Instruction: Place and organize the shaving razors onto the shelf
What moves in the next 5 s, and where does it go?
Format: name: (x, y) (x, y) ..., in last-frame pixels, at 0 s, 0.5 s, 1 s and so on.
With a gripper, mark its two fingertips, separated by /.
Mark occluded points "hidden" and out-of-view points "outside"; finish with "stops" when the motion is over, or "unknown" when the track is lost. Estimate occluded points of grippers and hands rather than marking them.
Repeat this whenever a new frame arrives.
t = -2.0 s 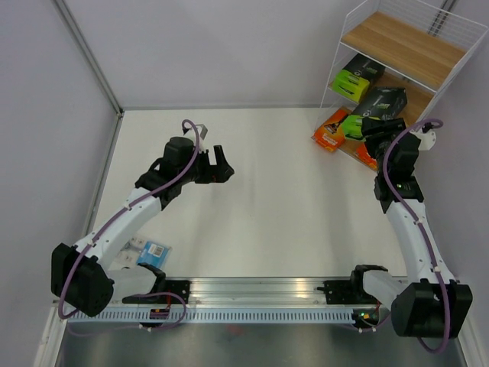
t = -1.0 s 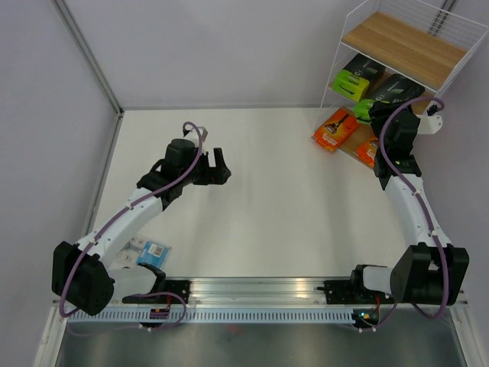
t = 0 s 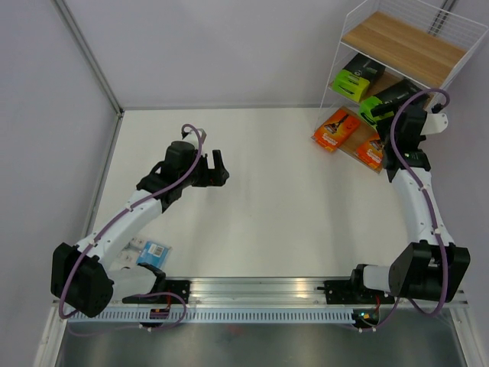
robot's left gripper: (204, 174)/(227, 174) (204, 174)/(227, 174) (204, 174)/(227, 174) (204, 174)/(227, 175) (203, 174)/(227, 175) (202, 174)/(226, 174) (196, 176)/(220, 175) (151, 214)/(171, 193) (127, 240)/(133, 214) (132, 247)/(137, 222) (131, 250)/(135, 224)
robot's right gripper: (381, 106)/(390, 130) (383, 113)/(396, 136) (378, 115)/(385, 121) (370, 122)/(373, 122) (381, 120)/(386, 120) (379, 115)/(389, 115) (365, 115)/(381, 116) (333, 142)/(349, 143) (298, 148)/(312, 149) (289, 145)/(304, 146) (288, 148)/(303, 149)

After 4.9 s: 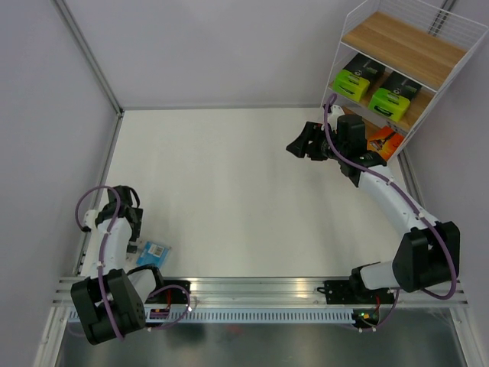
blue razor blister pack: (141, 250) (141, 250) (142, 242) (153, 231) (181, 209) (216, 194) (242, 188) (246, 189) (265, 159) (320, 72) (414, 20)
robot's left gripper: (131, 248)/(135, 223) (132, 258)/(136, 234) (136, 245)/(138, 236) (138, 235)/(138, 235) (169, 206)/(169, 206) (218, 185)/(218, 185) (241, 178)/(241, 178) (248, 183)/(248, 183) (236, 179)/(250, 176) (202, 167)/(220, 159) (199, 167)/(218, 159)
robot's right gripper: (288, 148)/(303, 149) (286, 150)/(300, 152) (286, 151)/(301, 152) (287, 150)/(302, 151) (287, 153)/(302, 157) (266, 174)/(281, 175) (255, 179)/(266, 178) (253, 179)/(256, 179) (262, 173)/(263, 172) (333, 57)/(334, 58) (430, 10)/(431, 12)

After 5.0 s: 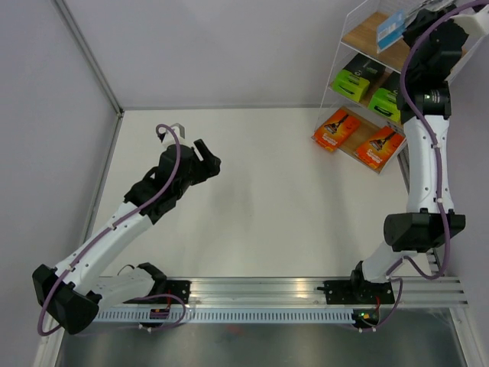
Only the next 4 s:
blue razor blister pack: (414, 20) (416, 18) (411, 30) (407, 38) stops
robot's left gripper: (200, 167)/(219, 160) (199, 168)/(218, 160) (198, 164)/(216, 156) (198, 164)/(220, 155) (183, 163)/(204, 155) (175, 176)/(198, 169) (173, 172)/(196, 166) (169, 187)/(191, 182) (166, 199)/(182, 192)
robot's right gripper: (426, 11)/(427, 12) (430, 13)/(431, 15) (409, 12)/(426, 32) (376, 35)/(401, 49) (336, 114)/(358, 116) (337, 167)/(358, 161) (326, 193)/(346, 186) (320, 208)/(340, 200) (317, 206)/(335, 204)

